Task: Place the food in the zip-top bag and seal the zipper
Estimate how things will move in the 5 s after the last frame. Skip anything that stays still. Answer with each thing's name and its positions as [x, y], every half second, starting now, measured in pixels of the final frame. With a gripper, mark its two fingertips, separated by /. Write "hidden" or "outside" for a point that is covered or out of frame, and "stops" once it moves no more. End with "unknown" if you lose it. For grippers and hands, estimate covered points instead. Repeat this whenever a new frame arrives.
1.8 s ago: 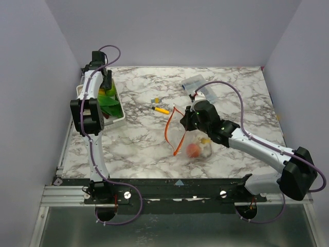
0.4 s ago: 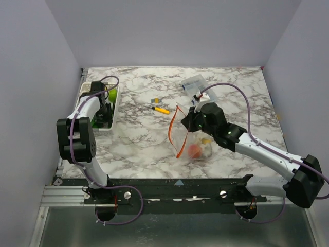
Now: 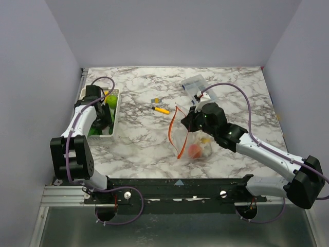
clear zip-top bag with orange zipper: [189, 137] [189, 137] [189, 137] [189, 137] [189, 137] [190, 137] [189, 137] [188, 137] [186, 136] [184, 135] [182, 134]
light green cucumber: hidden [108, 115] [108, 117] [108, 118] [128, 125] [168, 138] [174, 140] [177, 135] [179, 135] [182, 135] [184, 136]
orange-red peach: [195, 151] [195, 151] [195, 151] [194, 151] [195, 151] [196, 151] [196, 150] [195, 149] [193, 149] [190, 149] [189, 149]
small yellow and white food: [206, 145] [206, 145] [206, 145] [206, 145] [205, 144] [205, 143] [203, 142] [199, 140] [198, 140] [195, 139] [194, 139]
robot's left gripper: [101, 127]/[109, 125] [105, 111]/[112, 107] [105, 121]/[111, 116] [100, 118]/[106, 113] [135, 116]/[142, 116] [168, 142]/[172, 143] [173, 144]/[177, 140] [177, 140]/[180, 133] [179, 134]/[181, 127] [176, 133]/[182, 120] [172, 132]/[178, 122]

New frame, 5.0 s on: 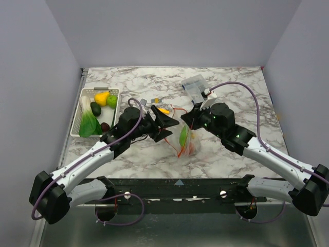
robot's left gripper: [172, 132]/[178, 122] [154, 125]/[165, 122] [117, 122]/[133, 115] [105, 128]/[112, 123] [103, 127]/[109, 123] [99, 127]/[106, 123] [100, 126]/[108, 122] [101, 120]/[108, 115] [100, 125]/[109, 121] [98, 132]/[108, 127] [99, 135]/[107, 131]

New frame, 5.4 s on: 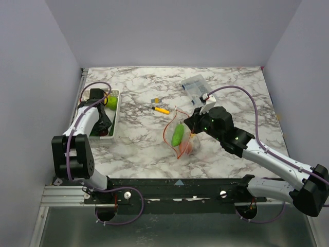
dark red fruit: [103, 132] [103, 126] [106, 125] [107, 126] [106, 122] [105, 122] [103, 123] hidden hidden [168, 124] hidden
robot's left gripper: [98, 133]/[105, 129] [98, 127]/[105, 123] [100, 123]/[106, 119] [100, 127]/[112, 119] [103, 124]/[110, 117] [101, 125]/[110, 117] [100, 124]/[106, 120] [96, 117]/[102, 112] [143, 119]/[148, 118] [175, 131]/[180, 133] [176, 124]/[189, 127]

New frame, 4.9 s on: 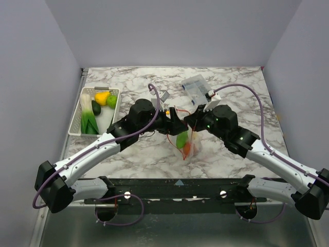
round green lime: [112, 101] [112, 101] [112, 101] [112, 101] [112, 101] [112, 101] [112, 102] [111, 104] [118, 107] [148, 114] [168, 125]
robot's left gripper: [178, 125]/[188, 127] [168, 120]/[182, 124] [115, 118]/[133, 112] [98, 119]/[109, 106] [105, 108]/[111, 92] [108, 111]/[111, 95] [110, 108]/[111, 96] [106, 108]/[107, 97] [111, 110]/[114, 99] [145, 115]/[151, 110] [171, 128]/[181, 130]

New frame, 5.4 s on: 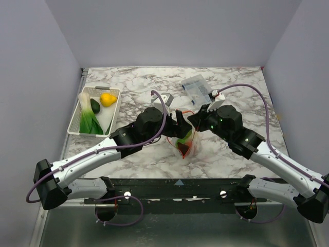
yellow pear: [108, 99] [108, 99] [108, 99] [108, 99] [108, 99] [109, 99] [109, 99] [109, 100] [109, 101] [112, 105] [134, 118]
robot's left gripper: [177, 122]/[191, 126] [170, 119]/[186, 124] [129, 111]/[146, 105] [102, 115]/[114, 102] [95, 111]/[105, 98] [99, 102]/[106, 89] [102, 107]/[104, 91] [105, 106]/[104, 91] [105, 105]/[104, 94] [103, 109]/[102, 96] [113, 113]/[114, 101]

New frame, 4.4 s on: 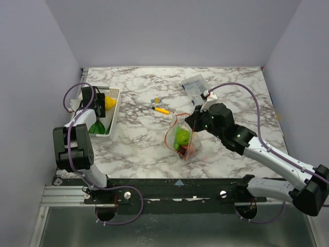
clear zip-top bag with orange zipper: [183, 137] [183, 137] [183, 137] [184, 137] [180, 135] [175, 133] [173, 133] [175, 135] [177, 136] [176, 141] [174, 150]
light green cucumber: [178, 138] [178, 138] [178, 138] [178, 137] [176, 135] [173, 132] [171, 132] [172, 135] [174, 136] [173, 141] [172, 150]
dark red fruit: [182, 151] [182, 151] [182, 151] [182, 151] [178, 150] [173, 148] [176, 149] [180, 151] [180, 151] [176, 158] [171, 168]
round green lime: [182, 137] [183, 137] [183, 137] [184, 137] [181, 132] [177, 127] [175, 128] [176, 131] [177, 130] [178, 136] [179, 146]
yellow pear: [108, 102] [129, 115] [151, 128] [171, 139] [171, 138] [170, 138] [174, 137] [179, 138] [180, 139] [179, 145] [176, 156]
orange-red peach: [188, 149] [188, 149] [189, 149] [189, 149] [185, 148] [181, 147] [179, 146] hidden hidden hidden hidden
robot's left gripper: [103, 109]/[103, 97] [110, 112]/[111, 99] [128, 113]/[133, 106] [164, 132]/[172, 136] [162, 120]/[174, 124] [158, 119]/[174, 125] [151, 128]/[163, 133] [155, 140]/[164, 143] [169, 142]/[172, 143] [171, 134]/[171, 134] [170, 151]/[170, 151]
robot's right gripper: [186, 119]/[186, 118] [185, 118]/[186, 118] [184, 119]/[185, 119] [183, 119]/[183, 119] [178, 115]/[178, 115] [177, 114]/[177, 114] [176, 114]/[176, 114] [178, 116]/[178, 116] [180, 116]/[181, 116] [178, 126]/[179, 125] [171, 134]/[171, 134]

